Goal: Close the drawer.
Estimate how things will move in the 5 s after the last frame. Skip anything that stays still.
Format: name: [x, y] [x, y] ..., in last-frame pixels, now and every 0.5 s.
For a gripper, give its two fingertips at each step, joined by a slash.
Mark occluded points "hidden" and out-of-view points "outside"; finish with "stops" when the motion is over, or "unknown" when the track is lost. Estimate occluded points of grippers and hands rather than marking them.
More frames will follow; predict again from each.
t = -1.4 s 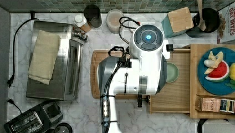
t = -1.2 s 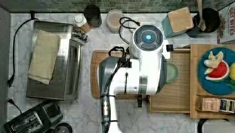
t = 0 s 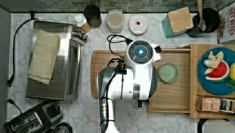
wooden drawer with black handle: [170, 80] [170, 80] [170, 80] [170, 80] [170, 80] [170, 80] [170, 80] [178, 80] [193, 80] [206, 80] [206, 80]
small green bowl: [169, 72] [169, 72] [169, 72] [169, 72] [169, 72] [169, 72] [169, 72] [177, 73] [191, 73] hidden hidden
gripper: [134, 66]/[130, 65] [130, 74]/[127, 74] [127, 72]/[124, 72] [124, 71]/[121, 71] [125, 75]/[123, 75] [130, 76]/[127, 76] [136, 74]/[133, 74] [143, 75]/[140, 75] [159, 76]/[156, 76] [175, 76]/[172, 76] [175, 76]/[172, 76]

